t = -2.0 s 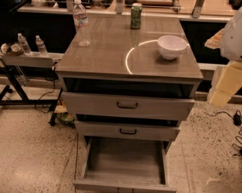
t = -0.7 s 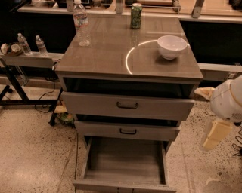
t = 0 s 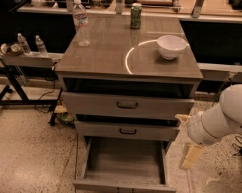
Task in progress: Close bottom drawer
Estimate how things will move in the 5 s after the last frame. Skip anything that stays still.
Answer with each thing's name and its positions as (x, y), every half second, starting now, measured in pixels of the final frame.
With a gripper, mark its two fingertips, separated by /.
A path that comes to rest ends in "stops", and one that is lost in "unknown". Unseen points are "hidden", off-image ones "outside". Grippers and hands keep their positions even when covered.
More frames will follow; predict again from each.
white gripper with yellow fingers: (175, 116)/(183, 168) (174, 118)/(181, 170) (167, 125)/(173, 175) (158, 136)/(161, 182) (153, 143)/(154, 186) (151, 149)/(150, 190) (149, 154)/(146, 191) (150, 158)/(147, 191) (151, 162)/(149, 191) (147, 166)/(146, 191) (144, 170)/(143, 190)

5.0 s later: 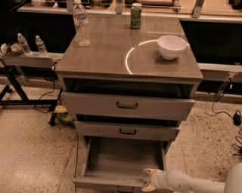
gray drawer with black handle: (125, 165) (126, 160) (126, 157) (126, 157) (126, 157) (126, 157) (126, 157) (126, 157) (126, 156) (126, 155) (126, 152)
white gripper with yellow fingers: (144, 170)/(143, 190) (142, 171)/(141, 177) (143, 163)/(143, 167) (145, 163)/(145, 165) (145, 174)/(144, 176) (145, 182)/(144, 184) (144, 182)/(143, 184) (143, 176)/(143, 178) (142, 172)/(142, 174) (142, 169)/(141, 171) (140, 162)/(139, 164)

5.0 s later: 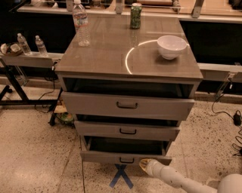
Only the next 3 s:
gray drawer with black handle: (126, 152) (126, 149) (126, 147) stops
white gripper with yellow fingers: (140, 162)/(139, 164) (136, 156)/(136, 158) (135, 152)/(134, 153) (138, 152)/(137, 153) (141, 152)/(140, 153) (154, 153)/(153, 155) (168, 154)/(167, 156)

